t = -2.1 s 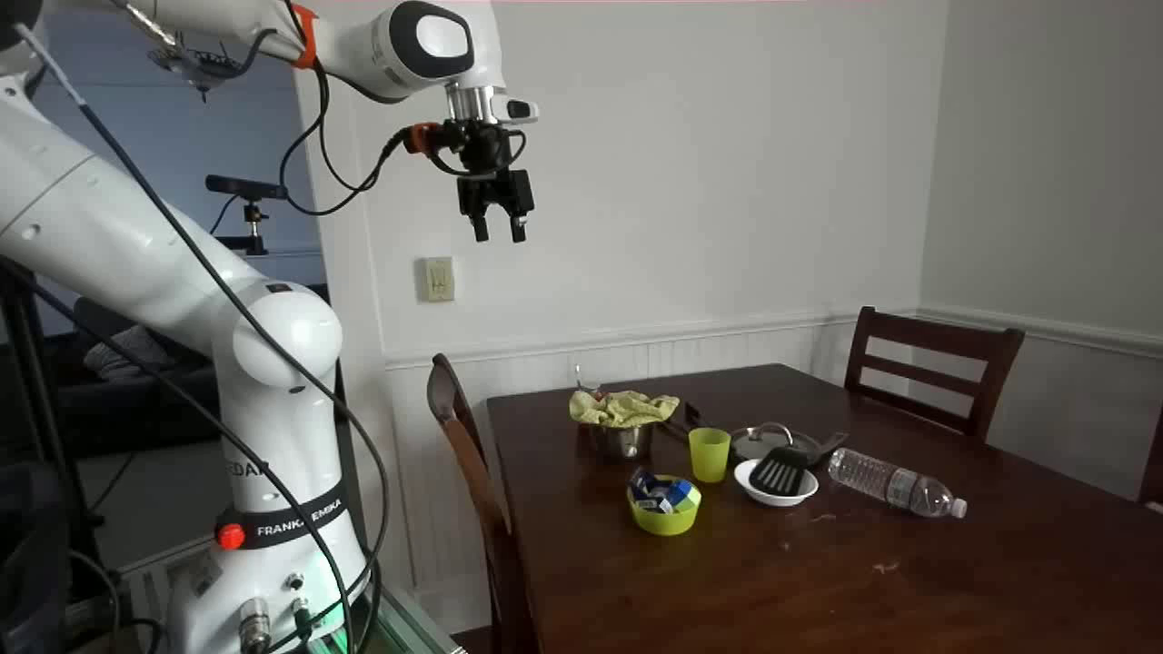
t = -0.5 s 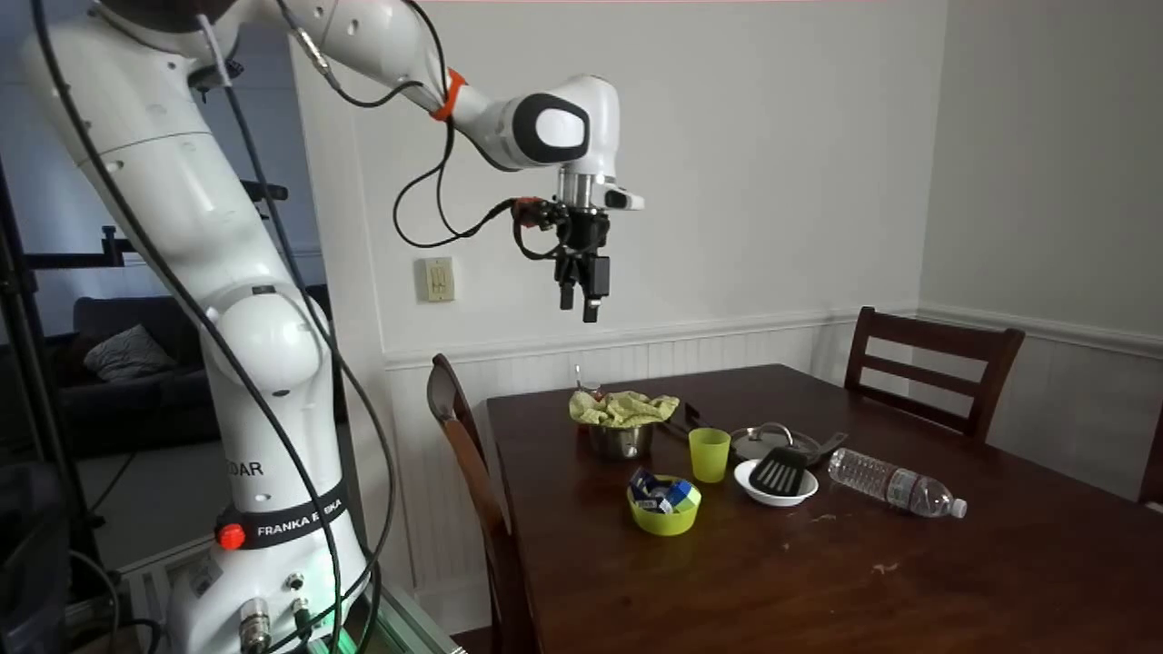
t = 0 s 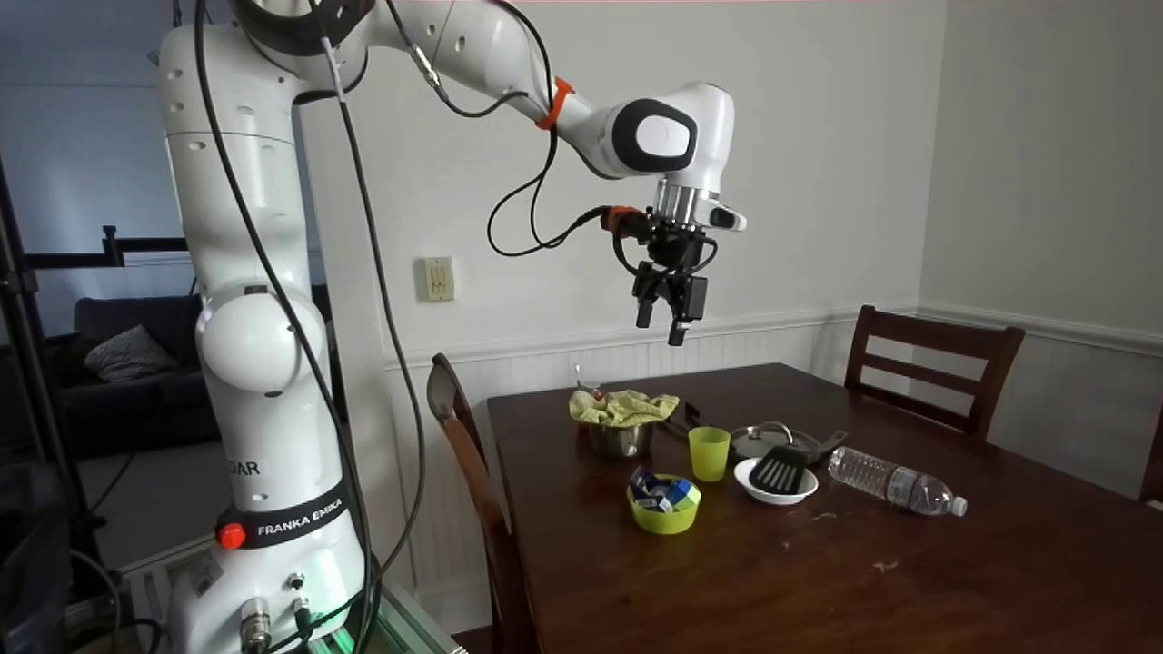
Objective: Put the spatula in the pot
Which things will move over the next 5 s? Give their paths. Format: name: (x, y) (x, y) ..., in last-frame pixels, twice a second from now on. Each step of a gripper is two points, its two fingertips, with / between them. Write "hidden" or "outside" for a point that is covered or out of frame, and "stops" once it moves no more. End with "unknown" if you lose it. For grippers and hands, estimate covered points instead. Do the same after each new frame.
gripper: (674, 346)/(644, 330) (684, 344)/(651, 327) (759, 358)/(706, 337) (764, 361)/(711, 340) (768, 368)/(718, 347) (797, 400)/(751, 388) (810, 437)/(763, 422) (822, 437)/(775, 423) (819, 461)/(775, 447) (807, 464)/(784, 456) (803, 461)/(795, 458)

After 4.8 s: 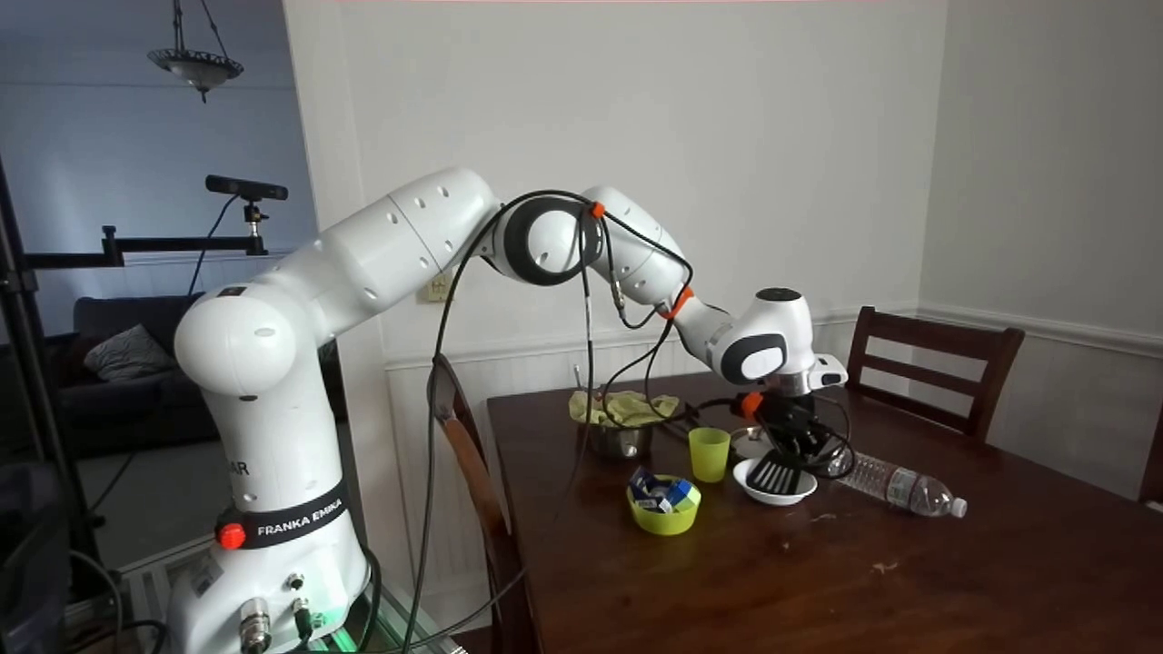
black slotted spatula: (790, 465) (789, 448) (772, 405) (733, 380) (693, 356) (655, 334) (640, 351) (625, 374) (619, 401) (617, 422) (617, 433)
gripper: (802, 464)/(793, 461) (805, 444)/(797, 441) (785, 402)/(777, 400) (735, 346)/(726, 345) (655, 307)/(647, 306) (658, 317)/(650, 316) (654, 338)/(647, 337) (632, 359)/(625, 357) (637, 385)/(631, 382) (628, 400)/(622, 396) (627, 406)/(613, 395)

